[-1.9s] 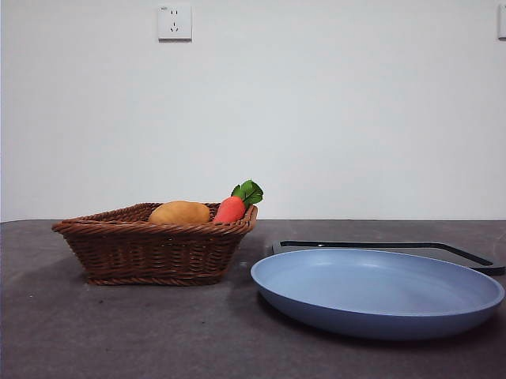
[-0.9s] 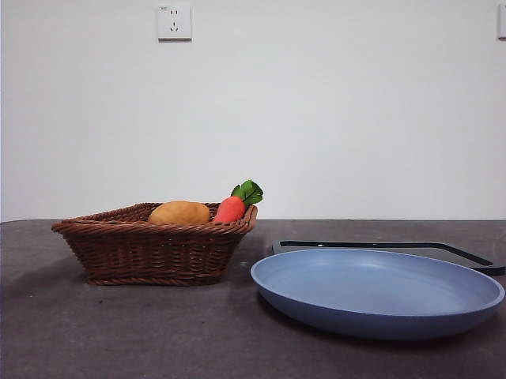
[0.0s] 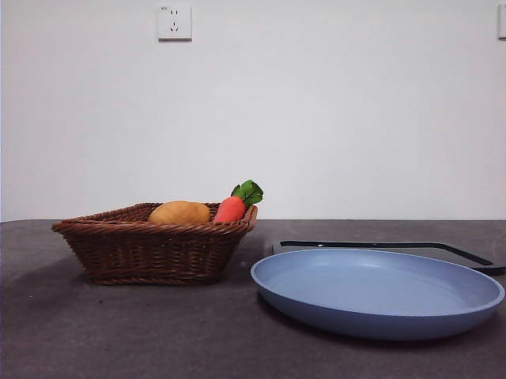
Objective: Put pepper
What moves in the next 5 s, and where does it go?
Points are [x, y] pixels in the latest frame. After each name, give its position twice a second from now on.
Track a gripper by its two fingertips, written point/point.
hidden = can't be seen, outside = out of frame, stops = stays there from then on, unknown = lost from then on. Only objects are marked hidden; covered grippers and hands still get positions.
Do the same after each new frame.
blue plate: [378, 294] [378, 294] [378, 294] [378, 294] [369, 294] [383, 206] [400, 97] [402, 73] [402, 73] [403, 74] [402, 82]
left gripper: outside outside outside outside outside outside [45, 107]/[85, 65] [117, 170]/[164, 154] [143, 237]/[180, 232] [150, 243]/[176, 239] [152, 179]/[176, 183]
right gripper: outside [482, 69]/[504, 84] [445, 192]/[485, 207] [440, 271]/[474, 276] [441, 281]/[453, 281] [458, 192]/[465, 193] [493, 87]/[499, 89] [500, 64]/[504, 66] [500, 64]/[504, 66] [500, 64]/[504, 66] [497, 72]/[504, 74]

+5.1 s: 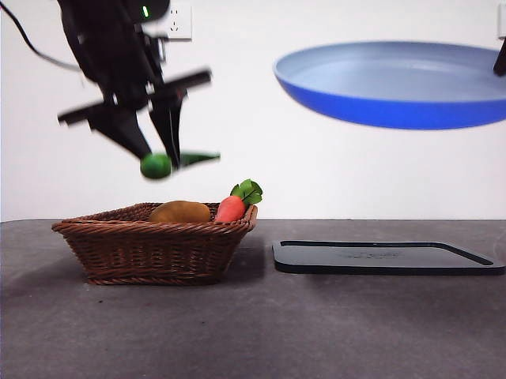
blue plate: [402, 84] [358, 170] [349, 174] [353, 177] [379, 186] [365, 239] [364, 242] stops
green pepper: [177, 163] [263, 69] [316, 158] [327, 163] [363, 177] [356, 232] stops
left gripper: [152, 162]/[176, 167] [224, 70]/[262, 71] [272, 152]/[308, 149] [277, 126]/[319, 106] outside outside outside outside outside outside outside
right gripper: [496, 74]/[503, 77] [440, 164]/[446, 166] [434, 167]/[440, 169] [439, 168]/[445, 171] [454, 182]/[459, 185] [432, 237]/[438, 239] [436, 188]/[454, 196] outside outside outside outside

